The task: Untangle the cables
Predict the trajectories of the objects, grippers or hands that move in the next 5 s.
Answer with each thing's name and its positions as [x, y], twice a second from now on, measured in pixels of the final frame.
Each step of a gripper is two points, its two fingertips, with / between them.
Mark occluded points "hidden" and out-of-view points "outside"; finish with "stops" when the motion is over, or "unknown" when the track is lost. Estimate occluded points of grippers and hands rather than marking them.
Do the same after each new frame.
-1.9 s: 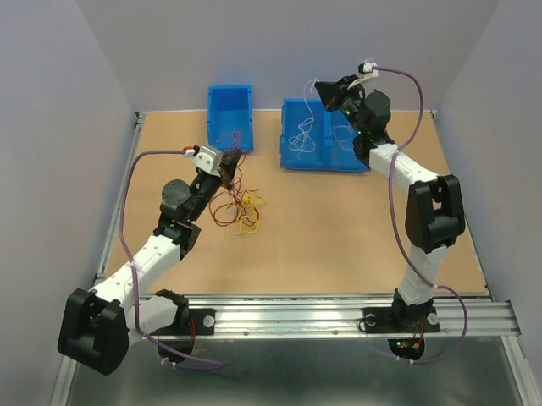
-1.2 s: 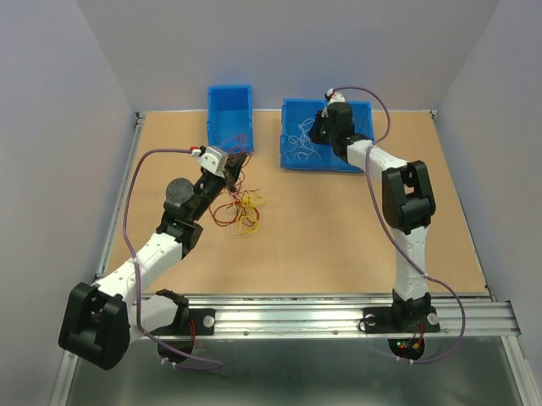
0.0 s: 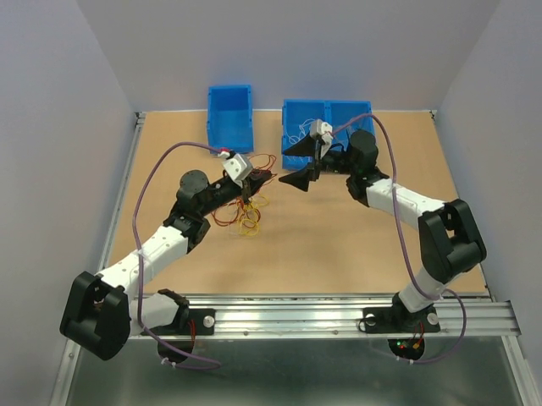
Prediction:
thin red cable: [258, 174] [258, 174] [255, 132] [205, 74] [216, 129] [248, 172] [248, 184] [259, 182] [264, 185] [265, 186] [267, 192]
bright red cable: [246, 195] [246, 195] [256, 172] [234, 134] [248, 165] [270, 214] [272, 216] [274, 215] [276, 217] stops
dark red cable: [235, 213] [235, 213] [263, 201] [258, 187] [290, 215] [307, 236] stops
yellow cable: [249, 217] [249, 217] [264, 211] [260, 201] [278, 214] [275, 251] [268, 251] stops
thin white cable: [241, 219] [241, 219] [261, 211] [254, 196] [282, 208] [302, 224] stops
robot's left gripper: [271, 173]/[271, 173] [270, 171]/[270, 171] [267, 138]/[267, 138] [196, 24]/[196, 24] [190, 104]/[190, 104] [247, 158]/[247, 158] [241, 153]/[264, 170] [253, 161]/[272, 186] [275, 184]/[284, 214] [265, 173]/[280, 201] [269, 173]/[282, 203]
robot's right gripper: [278, 180]/[281, 156] [274, 195]/[271, 170] [255, 194]/[252, 167] [233, 181]/[233, 178] [257, 180]/[257, 179] [267, 190]/[267, 189] [267, 186]/[267, 186] [269, 178]/[269, 178] [275, 179]/[275, 179] [278, 180]/[278, 180] [278, 192]/[278, 192]

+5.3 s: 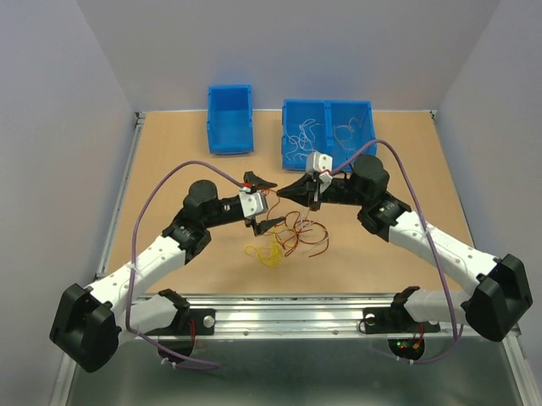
thin red cable: [269, 199] [267, 199] [266, 199] [267, 200] [269, 200] [271, 200] [274, 199] [270, 178] [260, 143] [257, 107] [247, 77]
bright red cable: [279, 222] [277, 221] [276, 220] [276, 220] [273, 221] [273, 221] [274, 222] [271, 217] [268, 210] [268, 204] [267, 202]
yellow cable: [268, 251] [268, 251] [268, 251] [268, 251] [268, 250] [268, 250] [268, 250] [267, 245] [264, 238] [262, 232] [262, 232]
robot's left gripper: [277, 186]/[286, 217] [285, 195]/[290, 225] [285, 196]/[290, 226] [287, 197]/[290, 225] [279, 182]/[289, 208] [277, 177]/[289, 202] [281, 184]/[285, 192] [281, 186]/[281, 186] [265, 135]/[265, 135] [269, 116]/[269, 116] [265, 69]/[265, 69]
robot's right gripper: [275, 195]/[275, 195] [269, 189]/[269, 189] [269, 184]/[269, 184] [270, 185]/[270, 185] [264, 173]/[264, 173] [264, 165]/[264, 165] [265, 159]/[265, 159] [263, 162]/[272, 150] [273, 166]/[290, 142] [254, 186]/[265, 159] [247, 165]/[247, 165]

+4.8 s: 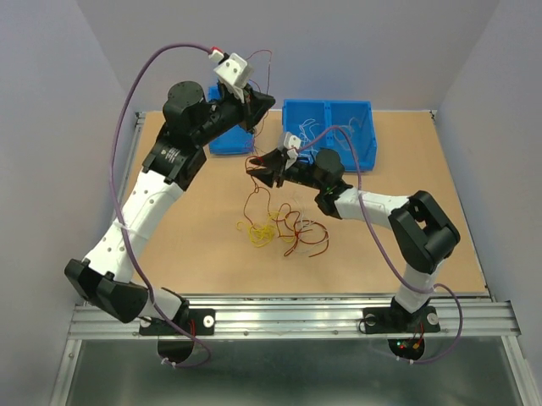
thin red cable: [261, 93] [227, 53] [237, 65] [225, 112] [223, 116] [221, 111] [219, 105] [222, 108] hidden hidden hidden
single blue bin: [230, 119] [230, 119] [230, 119] [230, 119] [230, 119] [230, 119] [230, 119] [230, 119] [230, 119] [230, 119] [231, 137]
robot's left gripper: [274, 99]/[274, 99] [222, 11]/[222, 11] [239, 42]/[239, 42] [227, 100]/[227, 100] [224, 110]/[224, 110] [220, 109]/[220, 109] [225, 97]/[225, 97] [226, 115]/[226, 115] [229, 118]/[229, 118] [230, 134]/[230, 134] [230, 157]/[230, 157]
robot's right gripper: [246, 170]/[248, 162] [248, 164]/[248, 164] [260, 169]/[260, 169] [270, 171]/[270, 171] [271, 171]/[271, 171] [270, 174]/[270, 174] [267, 175]/[267, 175] [266, 175]/[266, 175] [268, 172]/[268, 172] stops

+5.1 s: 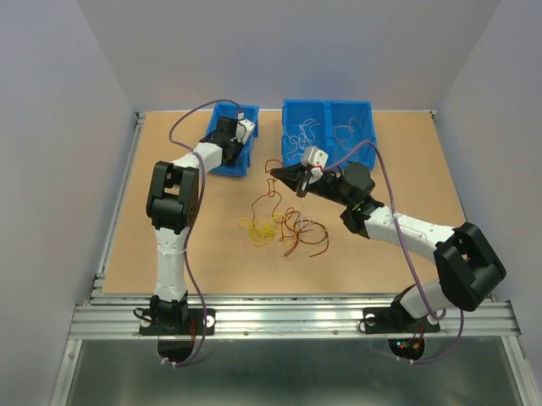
bright red cable: [274, 202] [275, 202] [277, 200] [277, 199] [275, 201] [276, 202] [275, 204] [268, 198] [242, 137] [215, 95] [208, 92]
dark red cable: [307, 236] [307, 236] [307, 236] [307, 236] [307, 236] [307, 236] [307, 236] [307, 236] [304, 232] [299, 226] [299, 226]
robot's left gripper: [229, 160]/[229, 160] [223, 160]/[232, 165] [207, 127]/[232, 139] [227, 129]/[250, 146] [251, 163]/[264, 189] [269, 170]/[280, 197] [275, 178]/[280, 189] [272, 168]/[272, 168] [243, 97]/[243, 97] [187, 24]/[187, 24] [183, 39]/[183, 39]
robot's right gripper: [270, 171]/[270, 171] [271, 171]/[271, 171] [274, 167]/[274, 167] [275, 165]/[275, 165] [277, 163]/[277, 163] [274, 169]/[274, 169] [275, 167]/[275, 167] [269, 175]/[282, 151] [254, 186]/[260, 167] [252, 178]/[252, 177] [252, 182]/[257, 163]

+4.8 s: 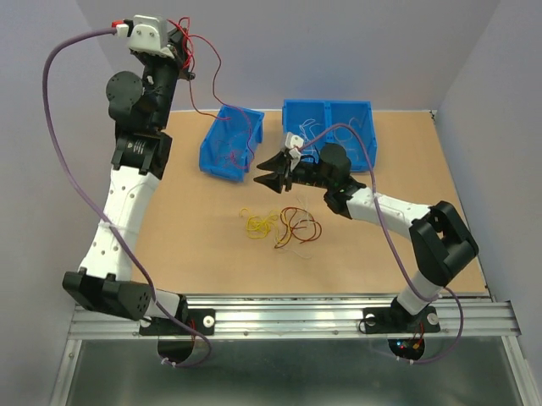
bright red cable: [211, 88] [203, 100] [211, 101] [217, 103] [222, 122] [227, 140] [232, 147] [231, 151] stops
robot's left gripper: [182, 27]/[182, 27] [196, 56]/[196, 56] [201, 58]/[201, 58] [204, 56]/[204, 56] [216, 104]/[216, 104] [215, 108]/[215, 108] [226, 123]/[226, 123] [226, 151]/[226, 151] [229, 155]/[233, 158] [221, 141]/[230, 146] [220, 133]/[233, 140]
robot's right gripper: [253, 180]/[255, 169] [252, 179]/[259, 159] [256, 176]/[264, 157] [259, 179]/[267, 160] [262, 179]/[271, 159] [263, 180]/[272, 160] stops

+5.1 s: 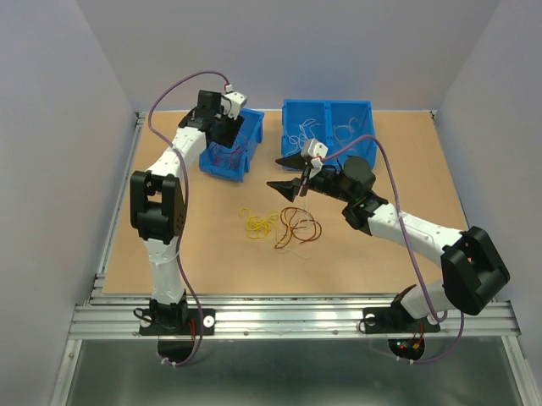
robot's left gripper: [220, 134]/[234, 141] [225, 131]/[238, 143] [221, 119]/[230, 135] [230, 134]/[232, 141] [228, 138]/[228, 138] [230, 149]/[231, 150] [216, 125]/[233, 135] [215, 140]/[236, 152] [220, 133]/[244, 147] [206, 138]/[233, 150] [191, 140]/[221, 148]
robot's right gripper: [266, 181]/[275, 161] [266, 181]/[275, 161] [266, 182]/[274, 162] [266, 182]/[274, 162] [266, 182]/[274, 162] [266, 182]/[274, 162] [273, 179]/[287, 161] [295, 191]/[312, 180] [293, 190]/[307, 180] [304, 186]/[317, 180] [299, 192]/[309, 185]

